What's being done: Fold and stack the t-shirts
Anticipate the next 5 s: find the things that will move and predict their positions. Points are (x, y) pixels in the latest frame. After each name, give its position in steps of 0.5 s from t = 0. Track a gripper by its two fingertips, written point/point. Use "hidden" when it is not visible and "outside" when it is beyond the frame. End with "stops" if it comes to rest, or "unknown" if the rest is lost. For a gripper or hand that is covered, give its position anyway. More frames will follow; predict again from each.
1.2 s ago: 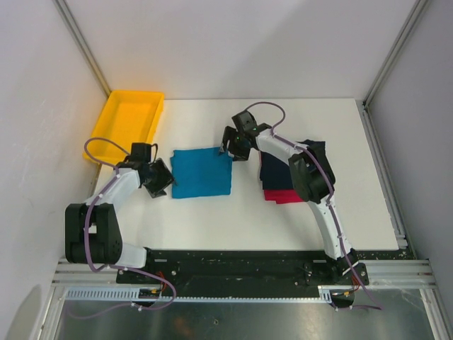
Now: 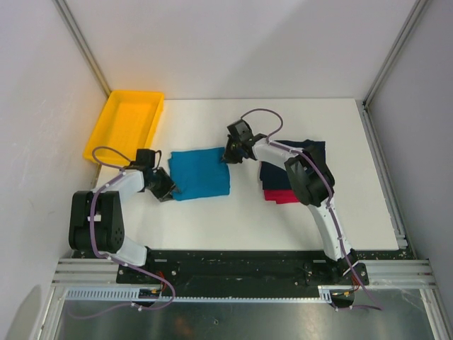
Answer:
teal folded t-shirt: (200, 174) (200, 176) (205, 172) (211, 167) (238, 149) (270, 143) (284, 145) (293, 148) (297, 150) (299, 152) (298, 157)
robot's left gripper: (174, 197)/(179, 192) (178, 190)/(178, 190) (181, 182)/(181, 182) (192, 169)/(192, 169) (216, 150)/(216, 150) (251, 143)/(251, 143) (266, 145)/(266, 145) (274, 146)/(274, 146) (277, 150)/(277, 150) (280, 152)/(280, 152) (275, 170)/(275, 170)
robot's right gripper: (222, 162)/(223, 162) (223, 164)/(223, 164) (218, 163)/(218, 163) (223, 153)/(223, 153) (247, 133)/(248, 133) (285, 129)/(286, 129) (301, 132)/(301, 132) (308, 135)/(309, 135) (313, 137)/(313, 137) (315, 137)/(315, 137) (315, 142)/(316, 142)

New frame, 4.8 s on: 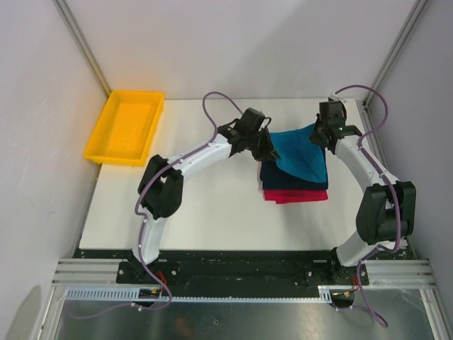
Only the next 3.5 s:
teal folded t-shirt: (301, 154) (291, 165) (292, 164) (291, 166) (291, 167) (293, 170) (309, 183) (324, 197)
navy folded t-shirt: (294, 165) (292, 169) (292, 169) (291, 170) (291, 170) (293, 173) (308, 186) (324, 199)
red folded t-shirt: (294, 176) (292, 178) (292, 178) (292, 178) (292, 178) (294, 181) (309, 194) (323, 207)
robot's left gripper: (280, 159)/(280, 159) (264, 187)/(265, 186) (264, 182)/(271, 180) (262, 175)/(269, 172) (238, 168)/(245, 165) (217, 166)/(225, 163) stops
robot's right gripper: (315, 139)/(315, 139) (312, 145)/(325, 149) (311, 142)/(317, 145) (313, 188)/(315, 190) (294, 162)/(301, 165) (251, 142)/(258, 144) (254, 150)/(261, 153) (279, 168)/(285, 171)

